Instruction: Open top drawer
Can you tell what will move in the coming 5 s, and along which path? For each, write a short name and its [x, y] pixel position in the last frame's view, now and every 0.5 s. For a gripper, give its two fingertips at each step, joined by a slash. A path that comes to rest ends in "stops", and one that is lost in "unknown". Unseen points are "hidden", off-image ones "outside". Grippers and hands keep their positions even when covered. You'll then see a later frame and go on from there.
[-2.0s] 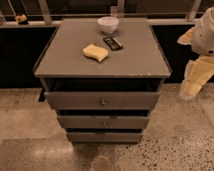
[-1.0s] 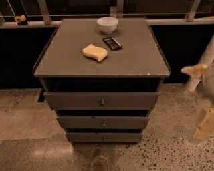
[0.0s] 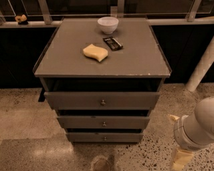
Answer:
robot gripper: [169, 116]/[173, 170] [163, 115]/[171, 168] [153, 112]/[161, 162] [141, 107]/[148, 155] [137, 102]/[143, 149] [135, 99]/[140, 145] [132, 90]/[134, 132] [132, 85]/[131, 126] [130, 85]/[128, 124] [127, 86]/[125, 121] [127, 87]/[124, 117]

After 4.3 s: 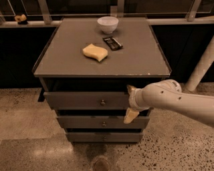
robot gripper: [127, 85]/[125, 123] [127, 86]/[124, 118] [127, 87]/[123, 114] [127, 88]/[122, 111] [127, 88]/[123, 108] [126, 89]/[124, 105] [126, 90]/[124, 104] [126, 90]/[124, 104] [126, 91]/[124, 105] [126, 92]/[124, 106] [126, 93]/[124, 107]

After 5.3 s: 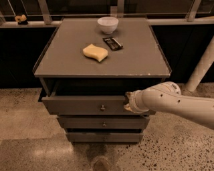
gray top drawer: [102, 95] [102, 96] [102, 97] [102, 97] [102, 99] [102, 99] [102, 100] [102, 100] [101, 101] stops
robot gripper: [126, 93]/[124, 107] [126, 95]/[124, 108] [126, 96]/[125, 109] [126, 97]/[125, 111] [126, 99]/[124, 113] [126, 100]/[125, 114] [126, 101]/[125, 115] [126, 102]/[124, 116] [125, 103]/[124, 117] [125, 105]/[124, 118] [125, 106]/[124, 120]

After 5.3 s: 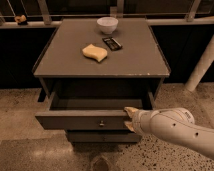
gray top drawer: [101, 104] [101, 104] [101, 105] [101, 106] [101, 106] [101, 107] [101, 108] [101, 109] [101, 110] [101, 112] [101, 113]
robot gripper: [125, 108]/[124, 122] [125, 109]/[125, 122] [125, 110]/[125, 124] [126, 111]/[126, 126] [126, 113]/[126, 127] [126, 114]/[126, 129] [126, 116]/[126, 130] [126, 117]/[126, 133] [126, 119]/[127, 135] [126, 122]/[127, 138] [127, 124]/[127, 140]

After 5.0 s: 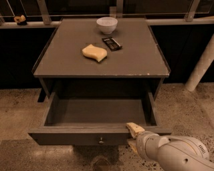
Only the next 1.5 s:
robot gripper: [127, 124]/[127, 140] [127, 124]/[128, 140] [127, 124]/[128, 140] [127, 124]/[130, 150]

